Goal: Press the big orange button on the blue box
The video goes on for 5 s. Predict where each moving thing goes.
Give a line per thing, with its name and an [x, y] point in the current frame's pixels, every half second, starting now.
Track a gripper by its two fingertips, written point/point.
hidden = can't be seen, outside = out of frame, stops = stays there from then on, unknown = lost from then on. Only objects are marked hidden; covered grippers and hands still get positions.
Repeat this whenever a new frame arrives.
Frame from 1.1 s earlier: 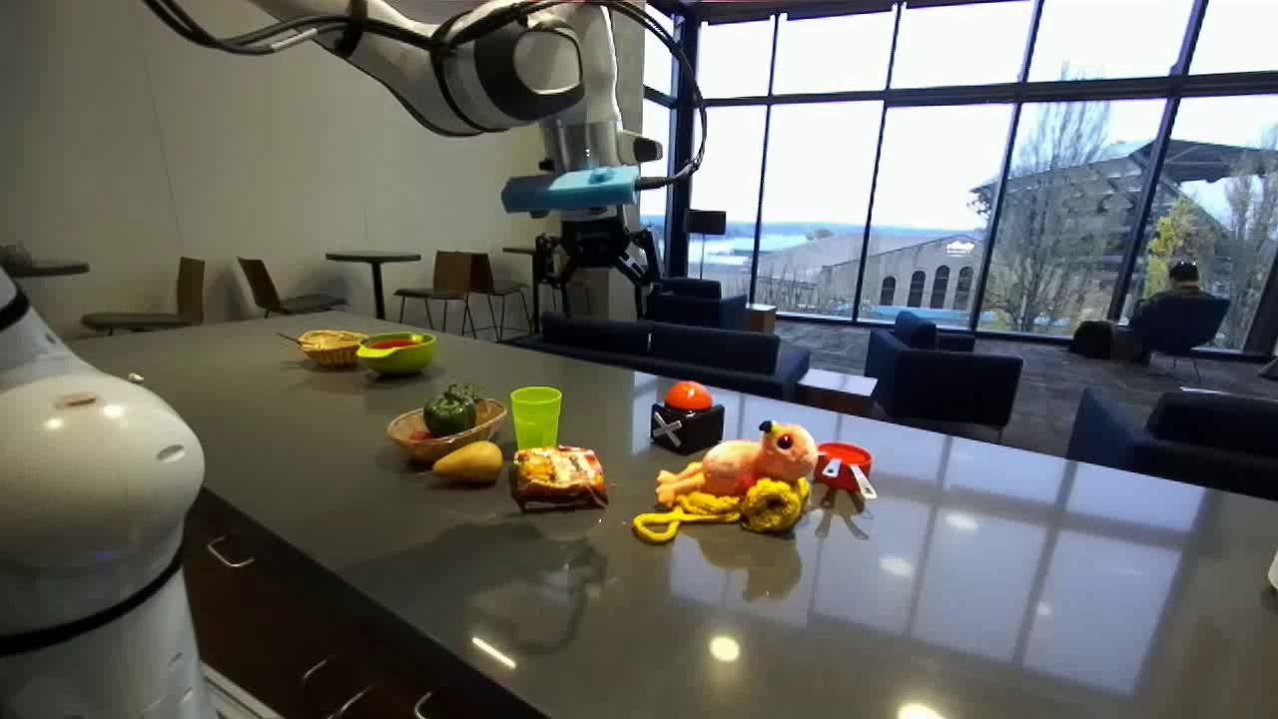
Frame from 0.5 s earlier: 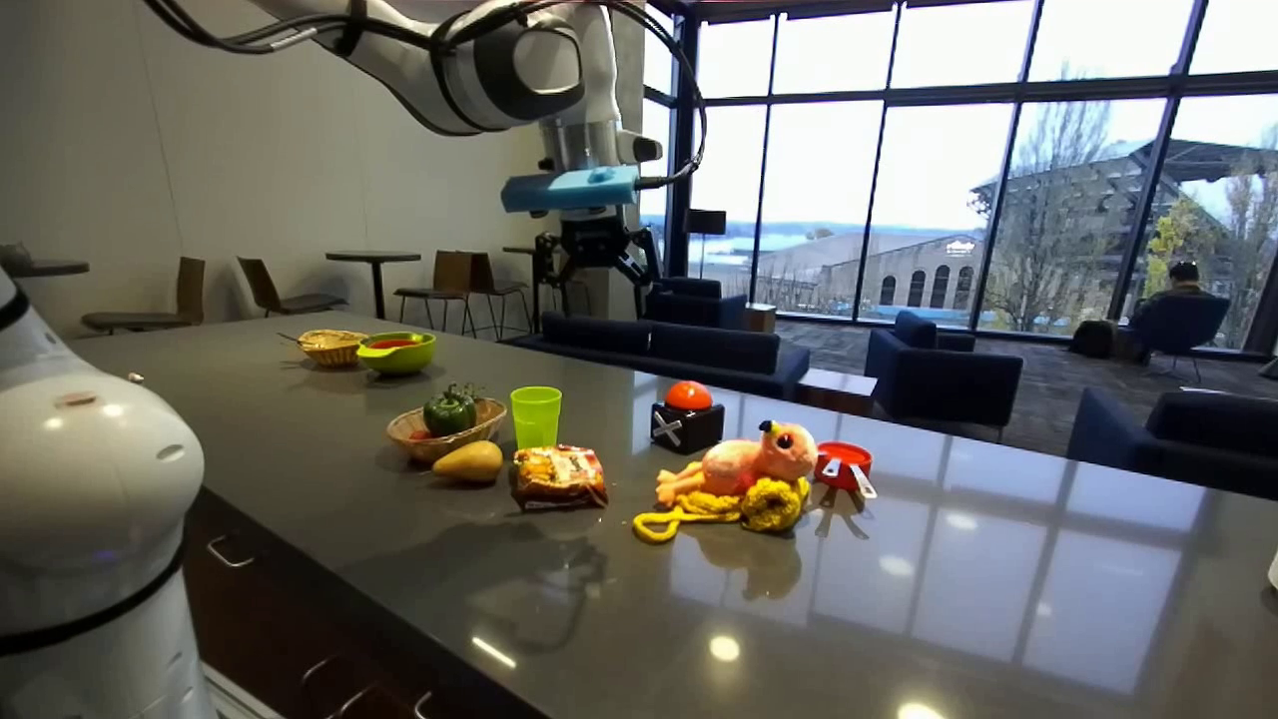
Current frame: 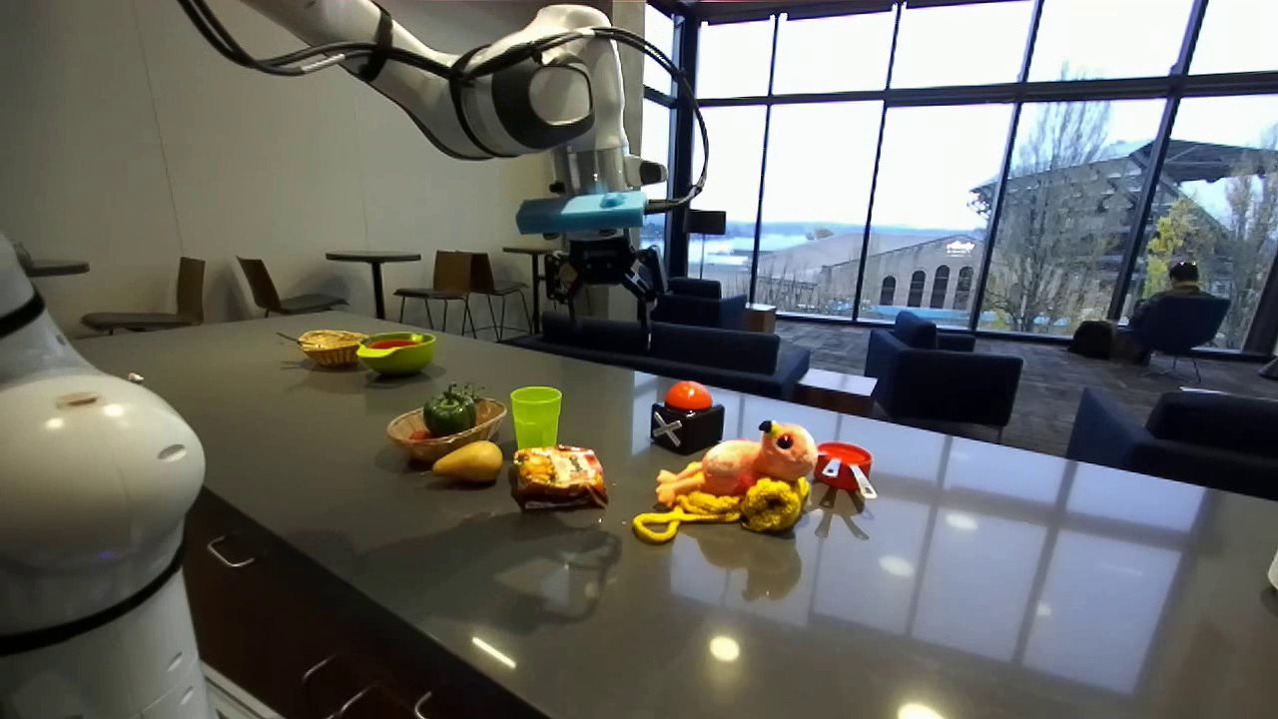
black robot gripper: [573, 330]/[647, 332] [602, 342]/[670, 345] [631, 354]/[693, 357] [646, 351]/[704, 355] [660, 365]/[714, 371] [680, 375]/[709, 378] [693, 380]/[701, 380] stops

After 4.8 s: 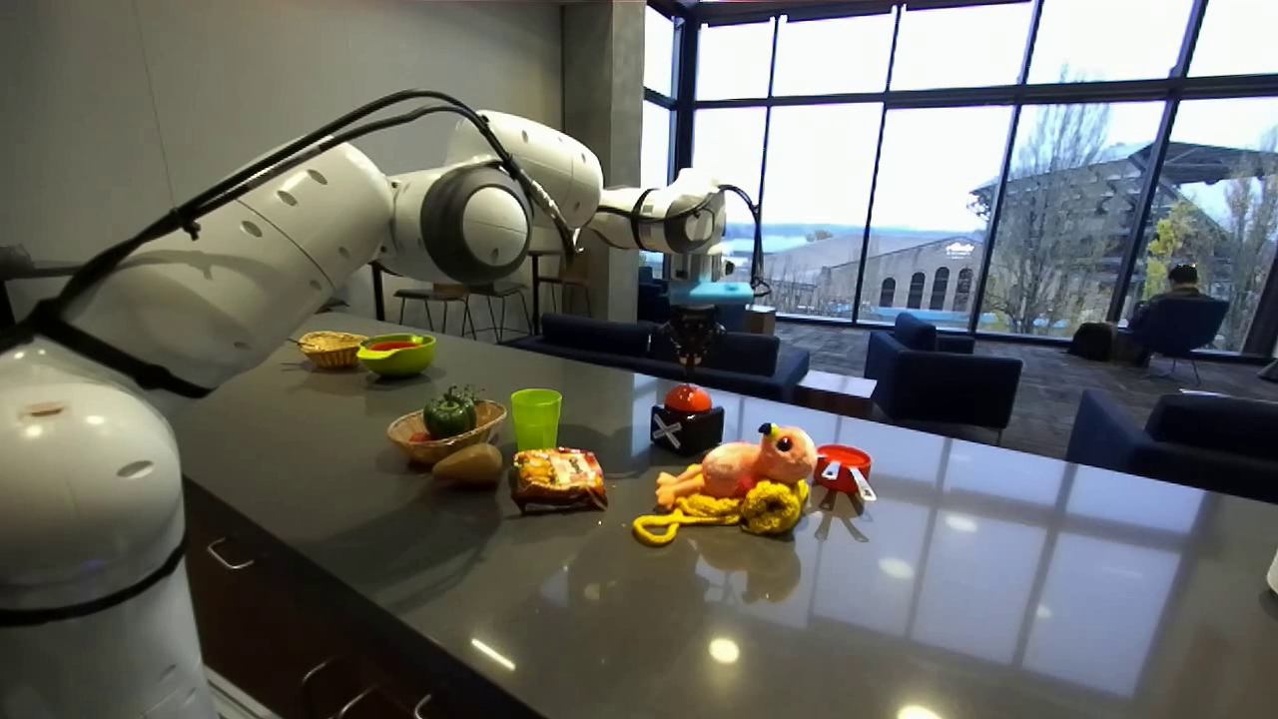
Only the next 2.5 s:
black robot gripper: [685, 377]/[693, 377] [684, 380]/[692, 380] [683, 383]/[691, 383] [694, 349]/[702, 349] [686, 308]/[694, 308] [652, 285]/[660, 285]

